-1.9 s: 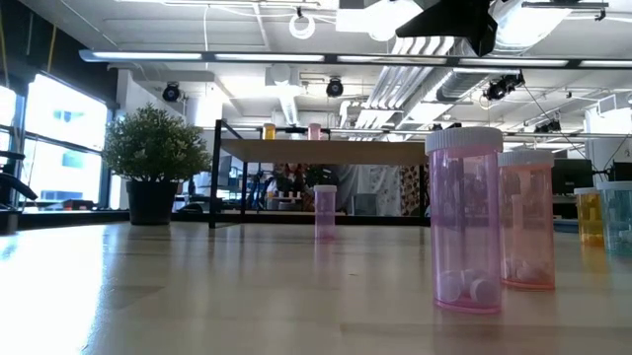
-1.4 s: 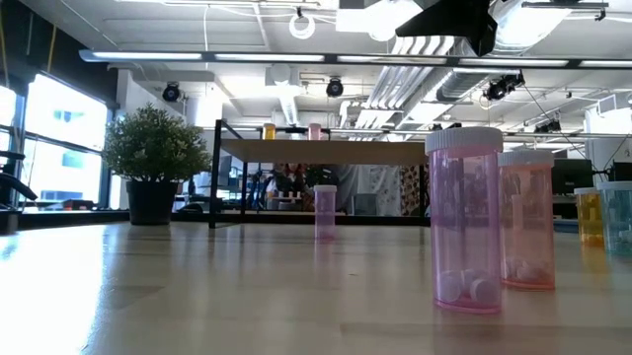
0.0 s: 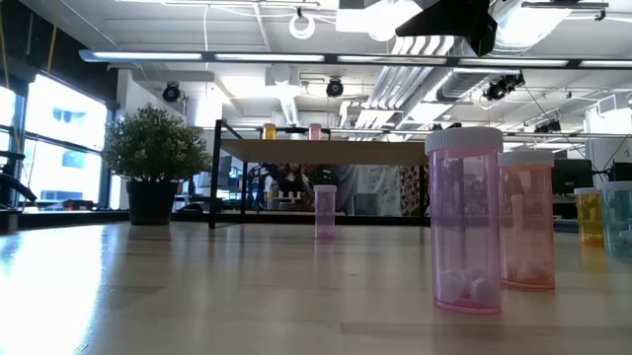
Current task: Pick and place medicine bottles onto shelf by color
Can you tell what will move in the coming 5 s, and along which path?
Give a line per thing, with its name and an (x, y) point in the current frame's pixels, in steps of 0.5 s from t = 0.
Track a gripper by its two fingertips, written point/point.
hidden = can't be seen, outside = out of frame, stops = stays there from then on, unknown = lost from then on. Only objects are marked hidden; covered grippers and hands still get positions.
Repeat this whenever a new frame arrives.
pink pill bottle with white cap: hidden hidden hidden hidden hidden hidden (57, 51) (148, 62) (202, 69) (220, 72) (226, 69)
robot's left gripper: outside outside outside outside outside outside (95, 34)/(69, 10) (178, 47)/(166, 31) (217, 56)/(211, 42) (231, 60)/(226, 46) (233, 63)/(228, 50)
robot's right gripper: outside/(397, 32) outside/(397, 32) outside/(397, 32) outside/(397, 32) outside/(398, 30) outside/(399, 26) (390, 0)/(391, 33) outside/(364, 33) (324, 5)/(323, 33) (288, 37)/(288, 60) (246, 46)/(250, 66)

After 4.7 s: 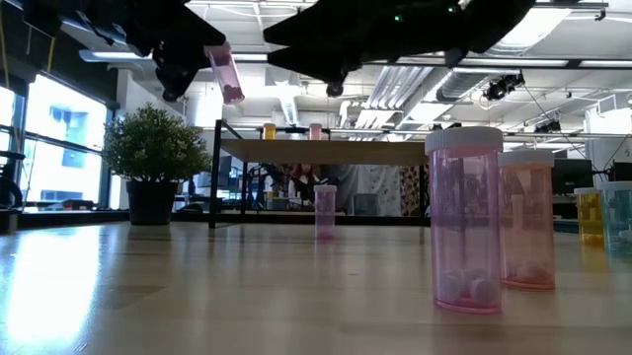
pink pill bottle with white cap: (224, 73) (228, 66) (232, 60) (236, 56) (238, 57) (238, 57) (234, 66) (233, 73) (235, 74) (235, 74) (232, 66)
robot's left gripper: (233, 63)/(228, 49) (235, 59)/(230, 46) (239, 47)/(235, 33) (241, 47)/(238, 34) (242, 46)/(239, 32) (242, 46)/(239, 33) (242, 48)/(238, 30) (243, 51)/(237, 27) (236, 46)/(231, 24) (205, 79)/(198, 62) (223, 81)/(218, 67)
robot's right gripper: (265, 38)/(268, 59) (239, 48)/(243, 69) (230, 47)/(235, 69) (230, 48)/(235, 67) (232, 52)/(235, 66) (232, 52)/(235, 65) (232, 52)/(235, 65) (233, 55)/(235, 65) (233, 56)/(236, 65) (233, 55)/(236, 65) (230, 46)/(233, 56)

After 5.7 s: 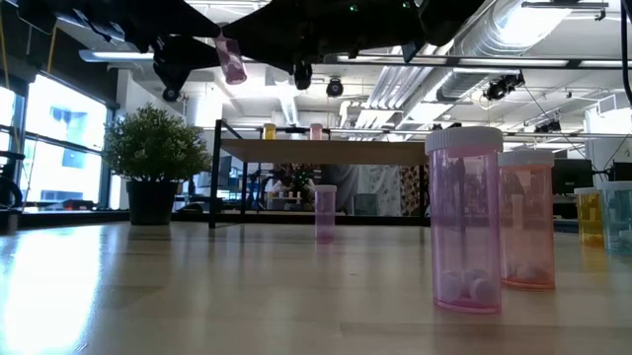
pink pill bottle with white cap: (229, 54) (228, 46) (226, 38) (226, 37) (225, 43) (230, 47) (241, 41) (263, 29) (298, 42) (332, 74) (348, 100)
robot's left gripper: (231, 62)/(224, 41) (231, 60)/(224, 42) (234, 47)/(228, 31) (235, 47)/(228, 30) (236, 49)/(228, 25) (233, 43)/(224, 18) (227, 30)/(219, 6) stops
robot's right gripper: (227, 32)/(230, 43) (226, 24)/(228, 36) (226, 17)/(228, 29) (225, 19)/(228, 31) (226, 26)/(229, 38) (232, 25)/(235, 37) (239, 23)/(242, 33) (262, 8)/(265, 17) (295, 27)/(298, 33) (334, 65)/(338, 69) (343, 92)/(349, 94)

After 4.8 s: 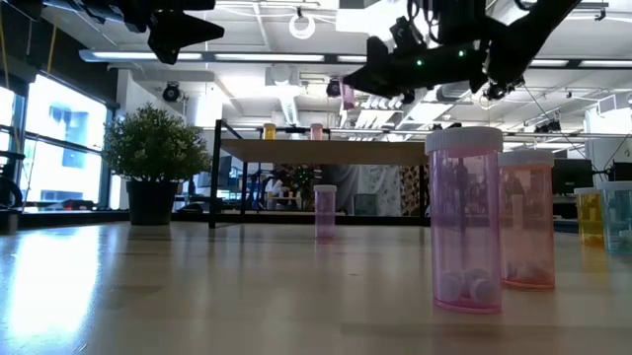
pink pill bottle with white cap: (347, 93) (351, 110) (351, 117) (355, 128) (357, 130) (360, 132) stops
robot's right gripper: (344, 83)/(348, 86) (346, 104)/(352, 106) (346, 110)/(353, 112) (353, 120)/(360, 121) (353, 129)/(361, 130) (354, 130)/(362, 131) (356, 134)/(364, 135) (354, 140)/(366, 141) (354, 139)/(367, 140) (353, 133)/(366, 134) (352, 125)/(364, 127)

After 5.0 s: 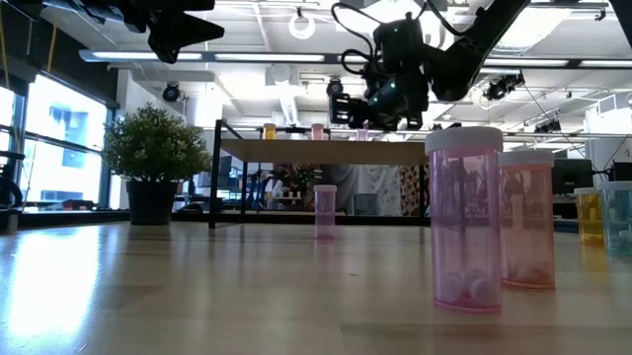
robot's left gripper: (225, 32)/(217, 11) (224, 33)/(217, 12) (224, 35)/(216, 14) (213, 58)/(200, 40) (193, 43)/(166, 17) (187, 41)/(157, 13) (187, 41)/(158, 10) (194, 44)/(171, 16) stops
robot's right gripper: (352, 125)/(364, 127) (351, 118)/(364, 119) (351, 105)/(364, 106) (349, 62)/(363, 63) (341, 13)/(355, 21) outside/(380, 18) (390, 21)/(401, 56) (497, 31)/(507, 60) (603, 93)/(624, 110) outside (617, 158)/outside

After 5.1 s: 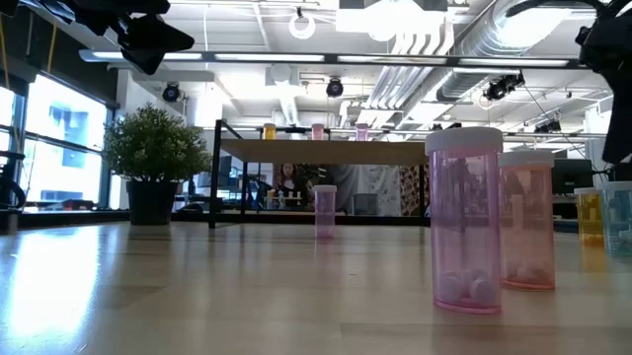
blue pill bottle with white cap: (620, 219) (620, 219) (611, 212) (568, 178) (524, 145) (437, 111) (398, 92) (398, 98) (407, 118) (408, 131) (406, 136)
robot's right gripper: (610, 163)/outside (602, 191)/(626, 195) (602, 203)/(621, 205) (603, 196)/(618, 199) (520, 139)/(533, 144) (419, 104)/(430, 107) (383, 82)/(392, 84) (392, 92)/(400, 94) (402, 116)/(410, 118) (401, 127)/(409, 129) (398, 133)/(406, 134)

